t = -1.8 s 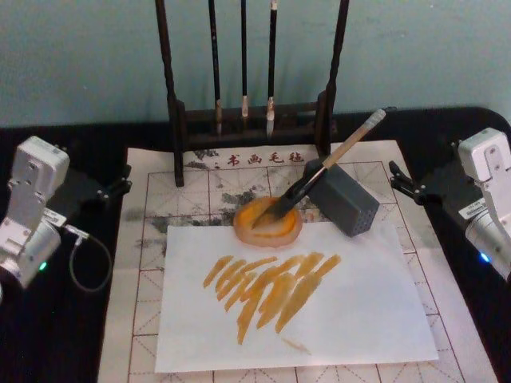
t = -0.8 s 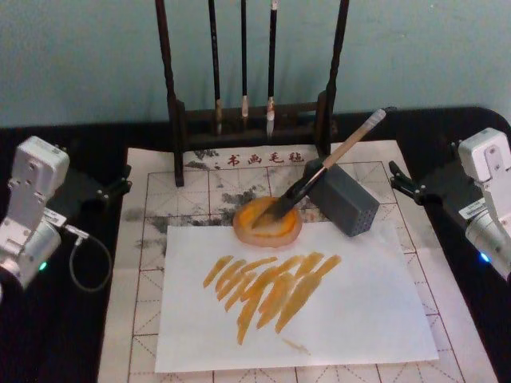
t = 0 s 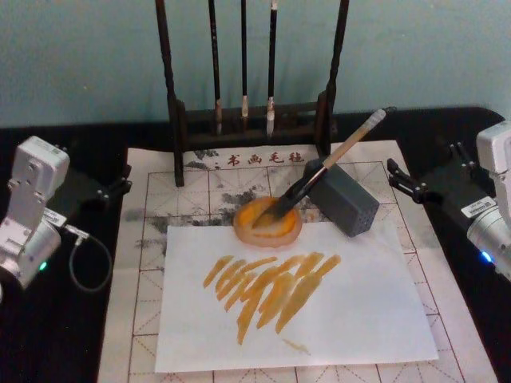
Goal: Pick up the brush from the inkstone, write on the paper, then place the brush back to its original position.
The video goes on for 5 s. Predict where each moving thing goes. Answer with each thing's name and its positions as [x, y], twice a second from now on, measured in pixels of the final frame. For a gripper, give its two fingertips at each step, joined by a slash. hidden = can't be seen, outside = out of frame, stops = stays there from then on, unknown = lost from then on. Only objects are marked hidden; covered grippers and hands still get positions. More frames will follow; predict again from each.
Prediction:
robot's right gripper: [391, 161]/[437, 139] [376, 158]/[415, 149] [354, 150]/[381, 157] [342, 137]/[365, 150] [338, 131]/[360, 144] [339, 129]/[360, 143] [339, 129]/[360, 143] [339, 129]/[360, 143] [341, 130]/[357, 141] [347, 134]/[353, 138] [348, 135]/[352, 138]

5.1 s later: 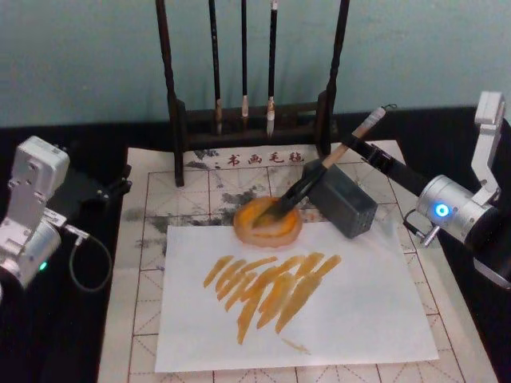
large calligraphy brush: [315, 173] [315, 172] [318, 164] [315, 158] [305, 162] [288, 177] [269, 195] [254, 218] [241, 235] [232, 241] [227, 243]
robot's right gripper: [348, 135]/[352, 138] [349, 135]/[353, 138] [351, 128]/[354, 130] [348, 118]/[351, 121] [336, 120]/[339, 122] [315, 132]/[317, 132] [293, 146]/[296, 146] [271, 168]/[274, 166] [258, 184]/[261, 182] [246, 190]/[249, 188] [240, 195]/[243, 192]

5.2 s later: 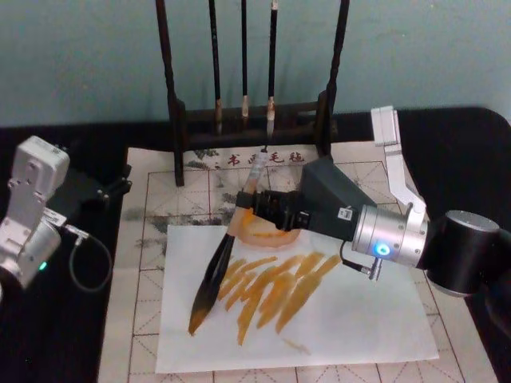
large calligraphy brush: [227, 243] [229, 237] [234, 225] [241, 211] [249, 197] [262, 184] [279, 174] [296, 163] [307, 162] [315, 168] [315, 173]
robot's right gripper: [241, 194]/[244, 191] [245, 187]/[249, 184] [251, 177]/[254, 174] [257, 166]/[261, 164] [268, 150]/[272, 148] [276, 142]/[280, 141] [294, 132]/[298, 132] [320, 123]/[325, 124] [338, 128]/[343, 130] [346, 132]/[351, 135] [346, 140]/[351, 142]

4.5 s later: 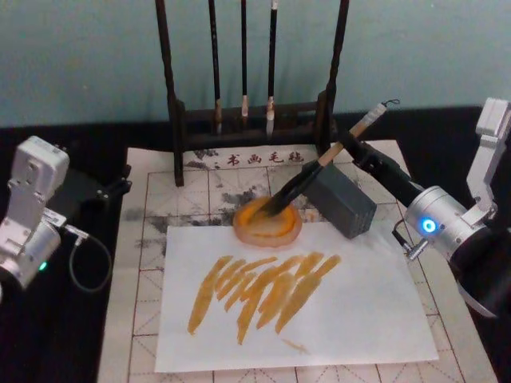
large calligraphy brush: [315, 168] [315, 173] [315, 178] [316, 180] stops
robot's right gripper: [346, 132]/[351, 134] [346, 139]/[351, 141] [347, 144]/[351, 147] [349, 149]/[354, 152] [348, 150]/[353, 154] [348, 150]/[353, 154] [342, 146]/[356, 156] [338, 142]/[361, 160] [338, 142]/[362, 160] [346, 143]/[373, 154] [360, 154]/[390, 153]

